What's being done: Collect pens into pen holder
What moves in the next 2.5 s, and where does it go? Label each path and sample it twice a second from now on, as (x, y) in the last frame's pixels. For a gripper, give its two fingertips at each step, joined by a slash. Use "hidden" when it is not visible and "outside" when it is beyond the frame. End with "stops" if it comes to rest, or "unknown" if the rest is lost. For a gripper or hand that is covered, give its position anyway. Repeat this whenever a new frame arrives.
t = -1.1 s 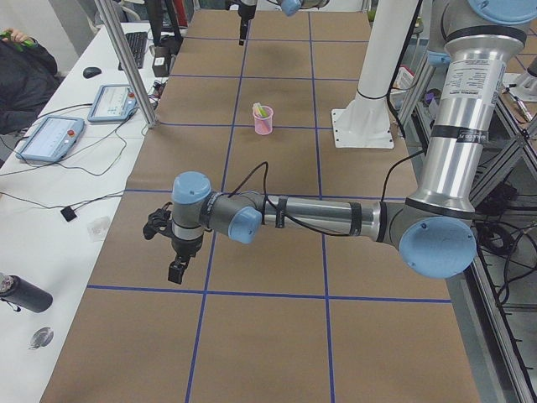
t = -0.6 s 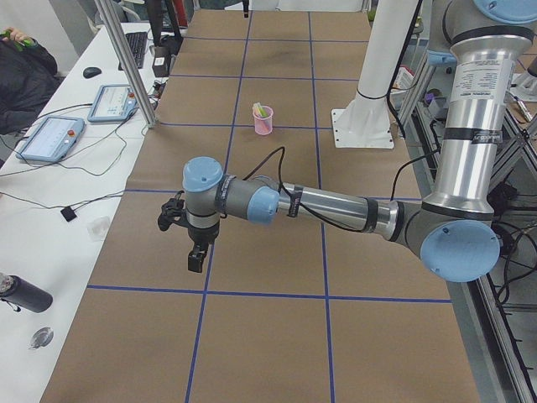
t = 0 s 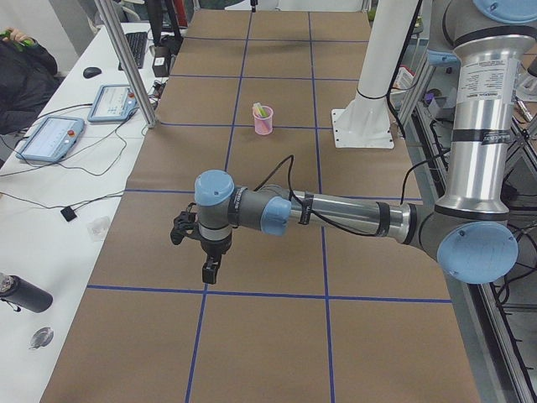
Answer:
robot's left gripper: (212, 282)/(222, 255) (220, 288)/(228, 260) (223, 289)/(230, 260) (230, 297)/(235, 267) stops

